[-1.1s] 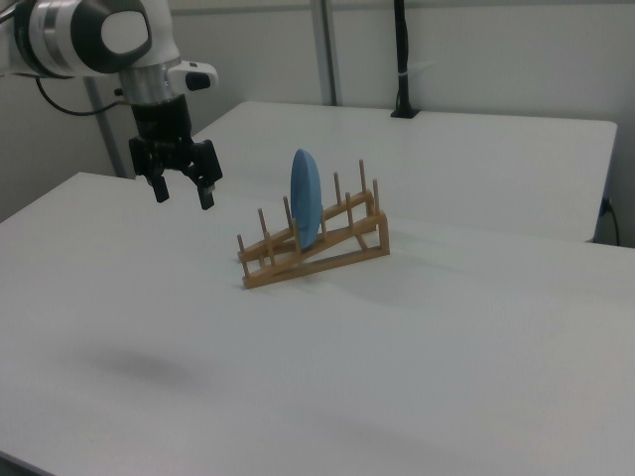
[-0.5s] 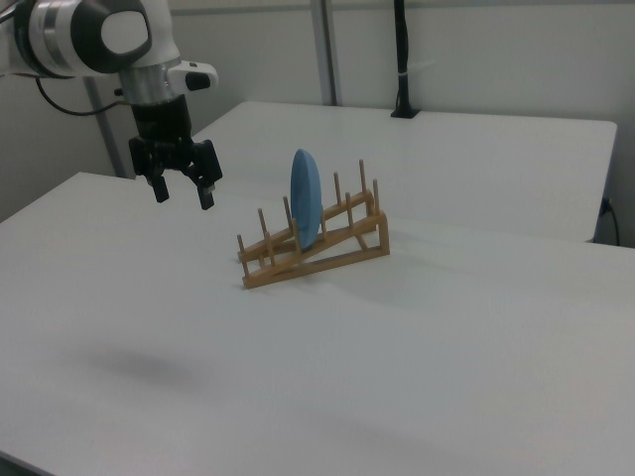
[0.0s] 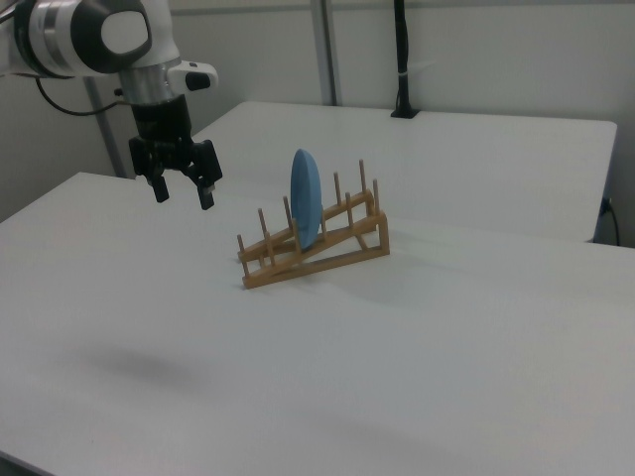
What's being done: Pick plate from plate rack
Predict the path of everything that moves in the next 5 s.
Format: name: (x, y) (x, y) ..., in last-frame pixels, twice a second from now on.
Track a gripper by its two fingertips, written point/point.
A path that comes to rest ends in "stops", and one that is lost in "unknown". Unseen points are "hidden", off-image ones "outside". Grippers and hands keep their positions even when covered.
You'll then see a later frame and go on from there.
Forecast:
gripper: (209, 208)/(168, 202) (209, 206)/(168, 200) (227, 188)/(186, 184) (292, 177)/(254, 180) (326, 186)/(302, 191) (329, 187)/(314, 190) (324, 182)/(309, 185) (320, 186)/(306, 189) (321, 190)/(310, 192) (324, 189)/(315, 191) (324, 190)/(322, 190)

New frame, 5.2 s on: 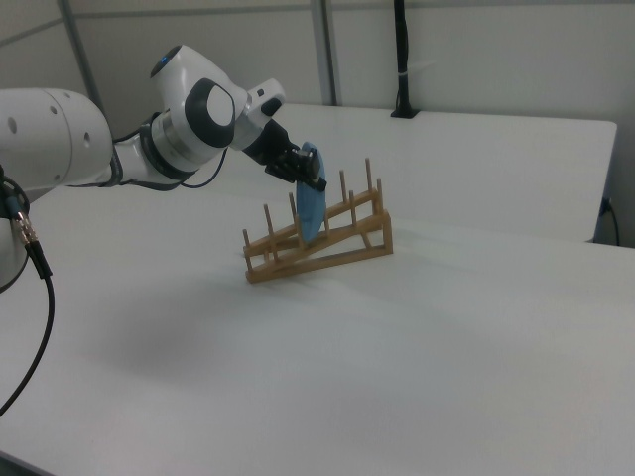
blue plate: (311, 192) (309, 168) (308, 143) (271, 162) (218, 208) (177, 267) (157, 319) (154, 341) (156, 356) stops
gripper: (325, 187)/(323, 188) (326, 167)/(324, 168) (320, 133)/(318, 134) (295, 157)/(293, 157) (244, 207)/(242, 206) (214, 258)/(211, 257) (209, 310)/(206, 310) (215, 340)/(211, 339) (240, 339)/(211, 336) (243, 281)/(200, 279) (217, 224)/(174, 220)

